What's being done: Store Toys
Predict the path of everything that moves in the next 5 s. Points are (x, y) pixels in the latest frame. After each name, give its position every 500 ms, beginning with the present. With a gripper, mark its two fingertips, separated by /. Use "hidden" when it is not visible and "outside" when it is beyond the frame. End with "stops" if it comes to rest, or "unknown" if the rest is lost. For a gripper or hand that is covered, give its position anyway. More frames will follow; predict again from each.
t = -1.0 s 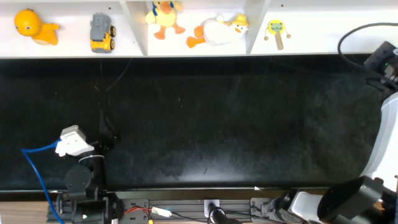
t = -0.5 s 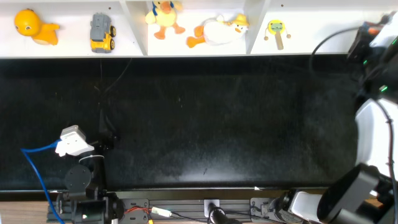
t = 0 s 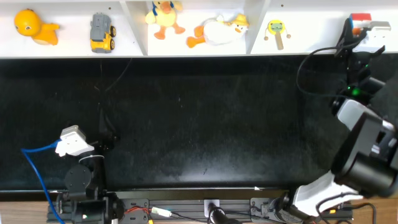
Rubik's cube: (361, 24) (355, 17) (333, 14) (330, 14) (332, 21) stops
robot's right gripper: (349, 21)/(367, 21) (350, 9)/(367, 10) (324, 12)/(339, 9) (321, 13)/(337, 11) (316, 19)/(345, 18) (324, 19)/(358, 19) (316, 55)/(354, 54) (301, 111)/(341, 111) (298, 117)/(337, 118) (300, 108)/(343, 105) (275, 113)/(311, 109)

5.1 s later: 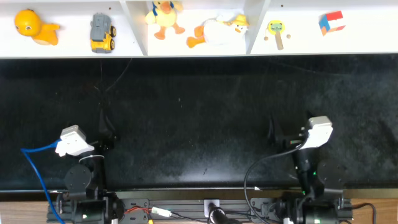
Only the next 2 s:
robot's right gripper: (272, 115)/(307, 110) (263, 116)/(296, 109) (259, 118)/(291, 109) stops

